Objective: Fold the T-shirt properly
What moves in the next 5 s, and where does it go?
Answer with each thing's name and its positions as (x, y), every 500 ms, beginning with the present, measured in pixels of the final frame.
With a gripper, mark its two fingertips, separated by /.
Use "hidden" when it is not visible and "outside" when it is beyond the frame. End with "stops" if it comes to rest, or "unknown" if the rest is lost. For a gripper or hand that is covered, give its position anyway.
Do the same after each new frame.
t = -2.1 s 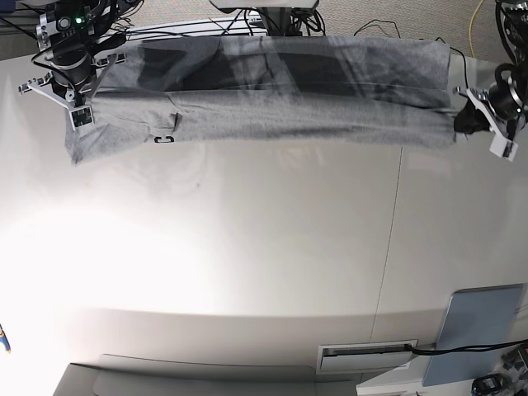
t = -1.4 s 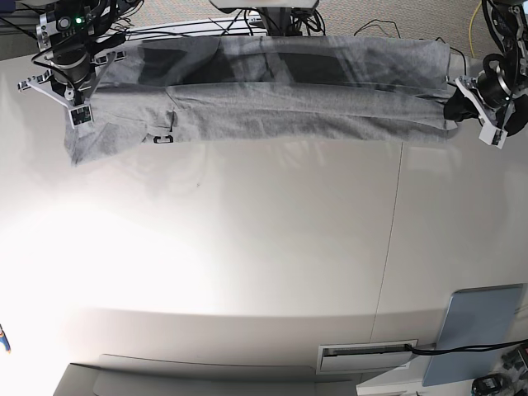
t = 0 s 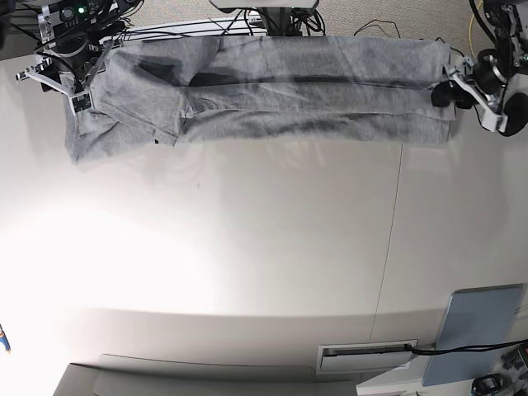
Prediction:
grey T-shirt with black lettering: (256, 92) (256, 92) (264, 96) (256, 97) (241, 96) (229, 96) (227, 96) (227, 96) (227, 96) (229, 96) (214, 97)
robot's left gripper: (461, 106)/(439, 105) (440, 98)/(434, 98) (462, 127)/(459, 127) (364, 111)/(360, 109) (290, 109)/(286, 107) (258, 109)/(236, 92) (309, 133)/(286, 119) (308, 131)/(285, 117) stops
robot's right gripper: (83, 76)/(64, 82) (84, 78)/(65, 84) (85, 84)/(66, 91) (86, 91)/(66, 98) (86, 92)/(67, 99) (86, 92)/(67, 99) (76, 97)/(56, 101) (83, 99)/(63, 100) (116, 93)/(96, 94) (140, 96)/(121, 96) (107, 105)/(105, 105)

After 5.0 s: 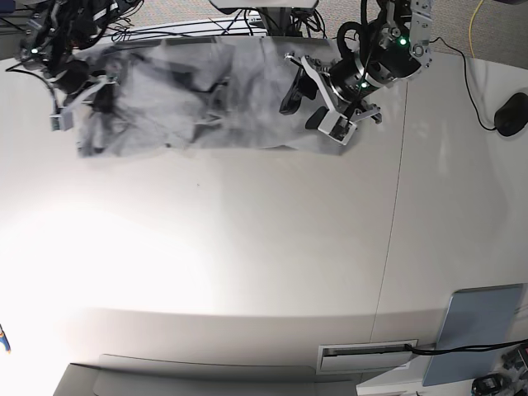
grey T-shirt with black lettering: (214, 97) (181, 102) (215, 104) (222, 105) (229, 107) (233, 109) (236, 116) (241, 134) (252, 146) stops
robot's left gripper: (310, 128)/(287, 114) (309, 115)/(288, 103) (298, 107)/(279, 94) (298, 107)/(279, 94) (304, 108)/(284, 95) (282, 90)/(282, 89) (265, 53)/(264, 52) (308, 128)/(307, 128) (322, 188)/(321, 187) (342, 184)/(341, 184) (389, 68)/(388, 68)
robot's right gripper: (107, 105)/(105, 105) (95, 129)/(92, 129) (209, 124)/(206, 126) (252, 114)/(248, 116) (295, 90)/(285, 100) (190, 164)/(190, 164) (181, 169)/(181, 169) (168, 135)/(168, 136) (199, 109)/(199, 109) (150, 113)/(150, 113) (78, 26)/(77, 26)

